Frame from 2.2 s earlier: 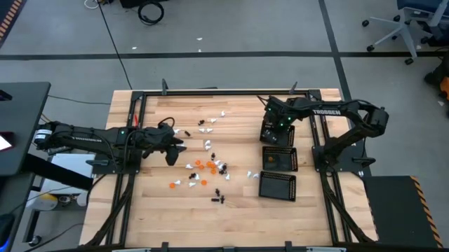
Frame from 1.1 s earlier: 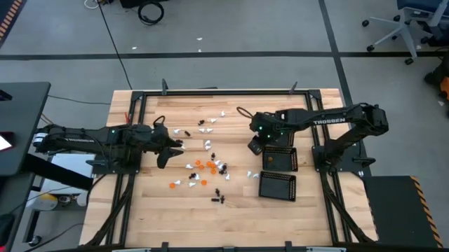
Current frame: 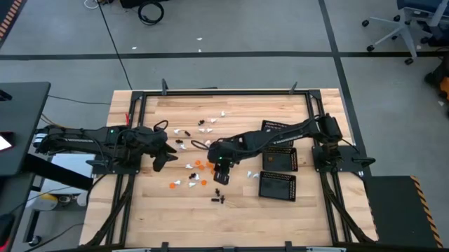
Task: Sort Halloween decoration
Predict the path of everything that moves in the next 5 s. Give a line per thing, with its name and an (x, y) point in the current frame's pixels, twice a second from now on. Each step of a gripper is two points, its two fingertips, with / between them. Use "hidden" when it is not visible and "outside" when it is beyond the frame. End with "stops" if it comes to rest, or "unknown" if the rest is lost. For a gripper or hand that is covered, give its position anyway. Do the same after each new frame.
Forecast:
robot's left gripper: (177, 152)/(178, 158) (179, 156)/(179, 162) (181, 149)/(182, 155) (184, 149)/(186, 153) (184, 151)/(186, 155) (184, 153)/(185, 158) (184, 153)/(185, 158) (184, 153)/(185, 158) (184, 153)/(185, 158) (184, 153)/(185, 158) (189, 148)/(188, 155)
robot's right gripper: (214, 171)/(216, 165) (221, 185)/(224, 175) (227, 187)/(230, 177) (219, 176)/(221, 168) (220, 180)/(221, 172) (223, 178)/(223, 172) (222, 172)/(223, 167) (220, 172)/(222, 164) (218, 170)/(220, 162) (220, 172)/(221, 164) (221, 171)/(221, 166)

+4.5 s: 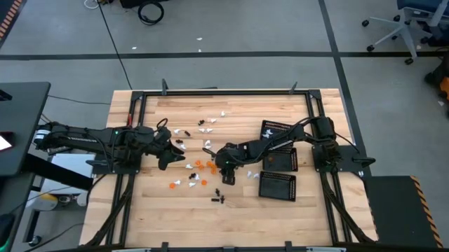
robot's left gripper: (184, 153)/(185, 158) (189, 148)/(188, 155) (188, 150)/(187, 157) (185, 160)/(183, 167) stops
robot's right gripper: (220, 172)/(221, 164) (221, 171)/(221, 166) (221, 170)/(221, 167) (219, 170)/(219, 170) (215, 171)/(216, 168) (215, 165)/(215, 158) (216, 166)/(217, 160) (216, 166)/(217, 163) (216, 164)/(216, 162) (224, 163)/(224, 160) (248, 145)/(248, 142)

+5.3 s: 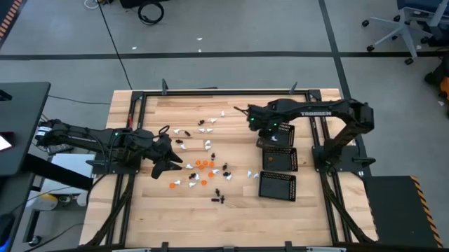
robot's right gripper: (263, 137)/(264, 134) (267, 134)/(270, 131) (256, 135)/(259, 130) (234, 160)/(236, 154) (239, 182)/(239, 174) (231, 185)/(230, 175) (229, 181)/(229, 173) (228, 177)/(228, 169) (228, 177)/(229, 170) (230, 176)/(231, 171) (229, 174)/(230, 171)

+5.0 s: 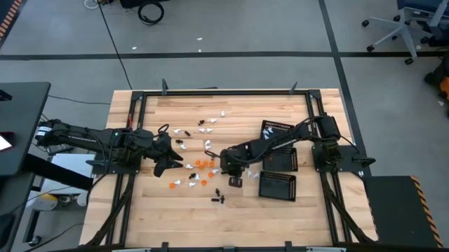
robot's left gripper: (183, 160)/(183, 166) (183, 160)/(183, 166) (183, 160)/(183, 166) (183, 160)/(183, 166) (183, 160)/(183, 166) (183, 160)/(183, 166) (183, 160)/(183, 166) (193, 162)/(193, 170) (209, 165)/(209, 173) (213, 167)/(213, 175) (214, 171)/(214, 180)

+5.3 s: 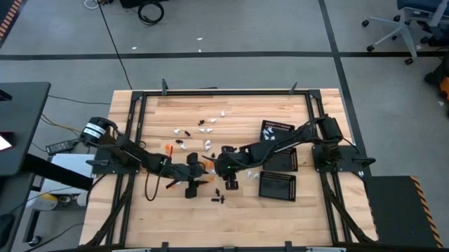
robot's left gripper: (208, 173)/(208, 182) (203, 171)/(203, 180) (203, 172)/(203, 180) (203, 172)/(203, 180) (201, 170)/(201, 179) (201, 171)/(201, 180) (201, 174)/(200, 182) (199, 175)/(199, 183) (195, 183)/(194, 190) (186, 184)/(186, 191) (186, 182)/(186, 190)
robot's right gripper: (219, 176)/(218, 168) (220, 176)/(219, 170) (221, 177)/(220, 172) (221, 173)/(220, 172) (234, 172)/(234, 171) (269, 182)/(269, 181) (273, 191)/(274, 185) (238, 187)/(239, 181) (216, 205)/(215, 195) (215, 204)/(215, 196) (216, 200)/(216, 200)

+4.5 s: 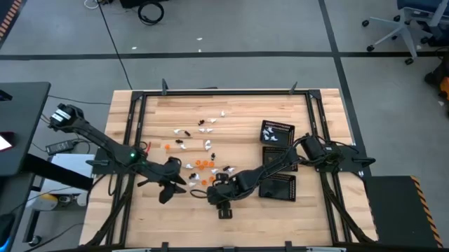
robot's right gripper: (215, 204)/(215, 196) (216, 200)/(216, 200) (242, 190)/(242, 189) (270, 189)/(270, 187) (265, 193)/(264, 187) (228, 204)/(228, 195) (224, 206)/(222, 194) (223, 204)/(223, 200) (224, 202)/(224, 201) (248, 191)/(248, 189) (276, 187)/(275, 184)

